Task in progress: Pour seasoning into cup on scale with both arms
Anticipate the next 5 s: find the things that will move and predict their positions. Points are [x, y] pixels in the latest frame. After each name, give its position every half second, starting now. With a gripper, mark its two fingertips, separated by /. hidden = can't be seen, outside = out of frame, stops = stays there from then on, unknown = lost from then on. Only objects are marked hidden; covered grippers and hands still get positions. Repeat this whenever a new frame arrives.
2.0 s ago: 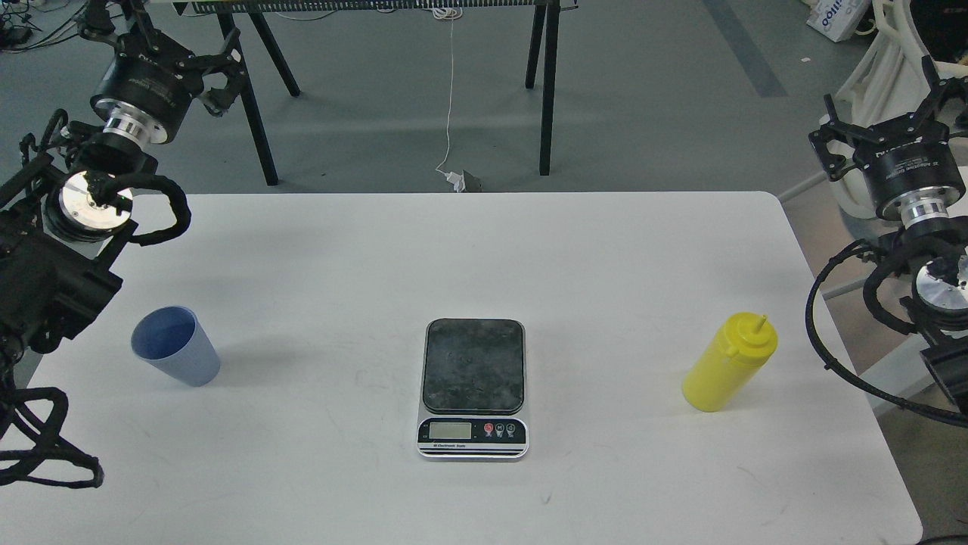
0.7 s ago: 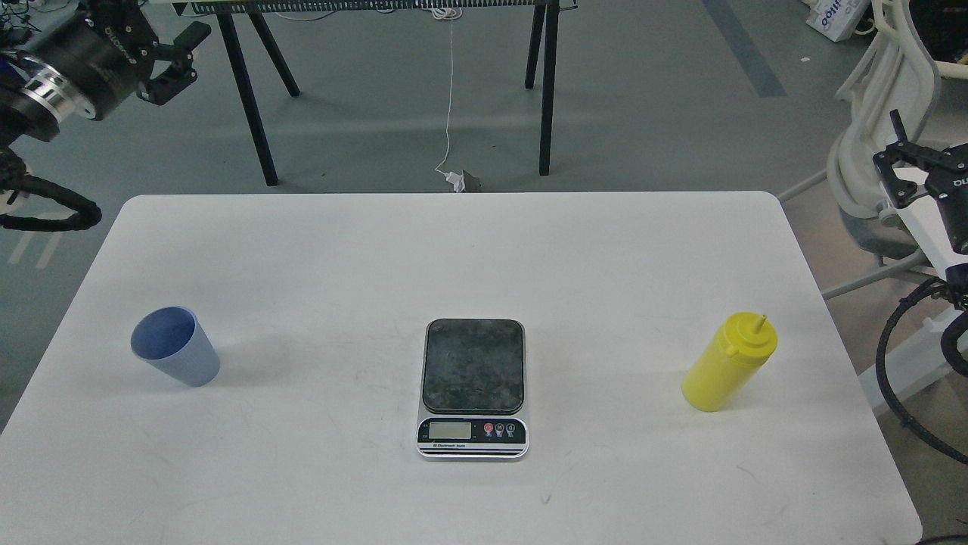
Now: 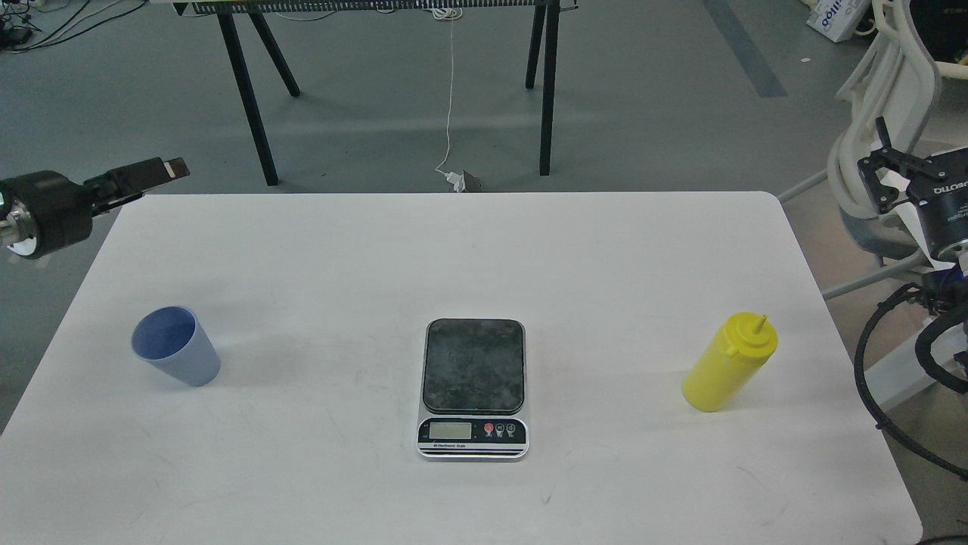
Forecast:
blue plastic cup: [175, 345] [177, 345] [179, 345] [248, 335] [367, 326] [448, 329] [475, 335] stops
robot's left gripper: [187, 165]/[147, 186] [165, 314]/[114, 300] [164, 321]/[155, 318] [179, 284]/[176, 283] [389, 231]/[387, 229] [446, 306]/[444, 303] [475, 312]/[471, 306] [482, 331]/[457, 294] [489, 100]/[457, 134] outside/[324, 4] outside
robot's right gripper: outside/[891, 116] outside/[894, 113] outside/[896, 114] outside/[901, 118] outside/[956, 133] outside outside outside outside/[965, 230] [894, 384]/[815, 404] [786, 404]/[720, 427]

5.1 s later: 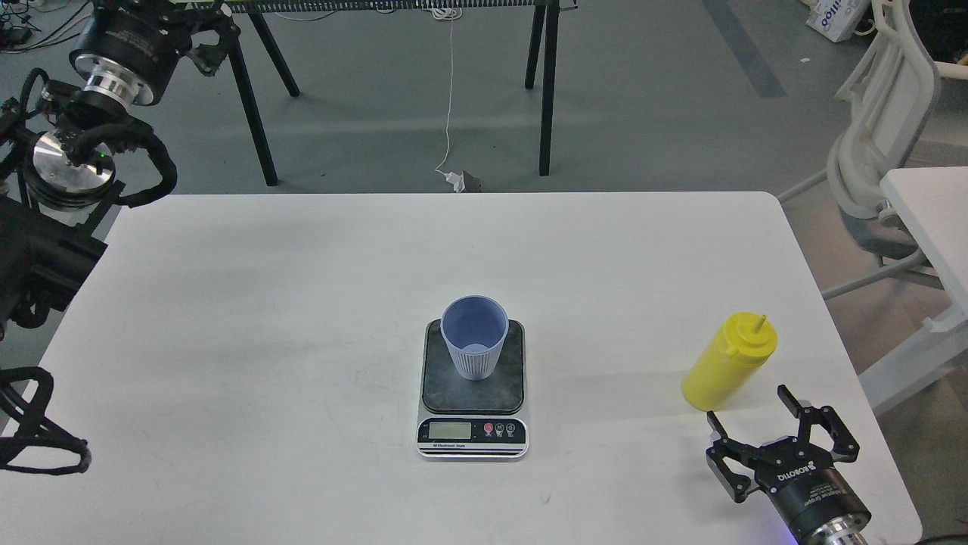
yellow squeeze bottle: [729, 362] [728, 360] [728, 355] [734, 312] [749, 134] [599, 74] [501, 117] [471, 192] [475, 212] [549, 133] [691, 121]
robot's left gripper: outside outside outside outside outside outside outside outside outside outside outside/[189, 21]
robot's right gripper: [782, 388]/[717, 410] [757, 363]/[695, 384] [753, 331]/[695, 350] [739, 293]/[698, 309] [775, 42]/[734, 80] [551, 34]/[554, 67] [437, 146]/[460, 149] [437, 206]/[458, 196] [441, 224]/[462, 214] [515, 121]/[531, 136] [681, 82]/[661, 113]

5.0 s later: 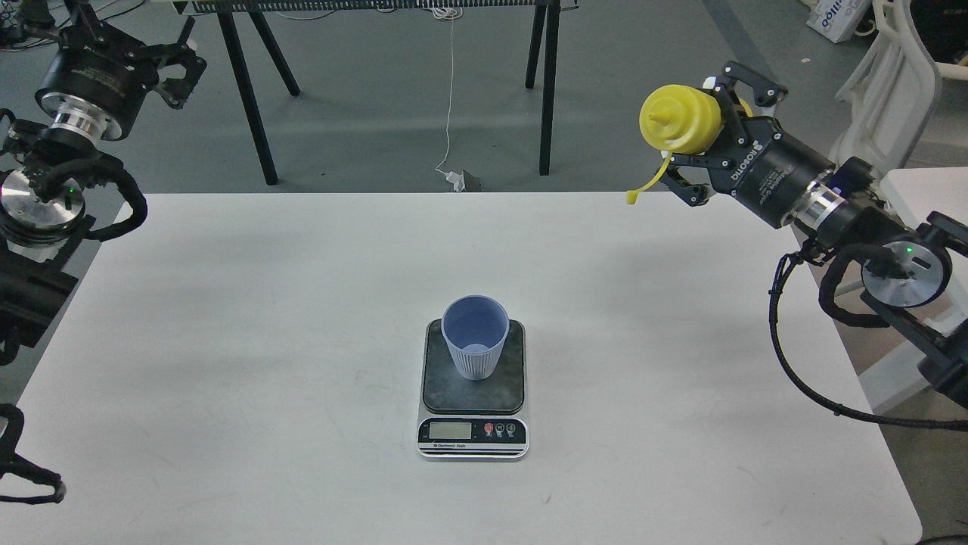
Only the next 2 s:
yellow squeeze bottle: [694, 121] [789, 259] [761, 295] [750, 315] [738, 336]
robot's left gripper: outside/[189, 21] outside/[204, 34] outside/[201, 49] stops
robot's right gripper: [684, 83]/[663, 114] [792, 217]/[763, 231] [735, 269]/[708, 279] [733, 296]/[699, 306] [756, 305]/[698, 322]

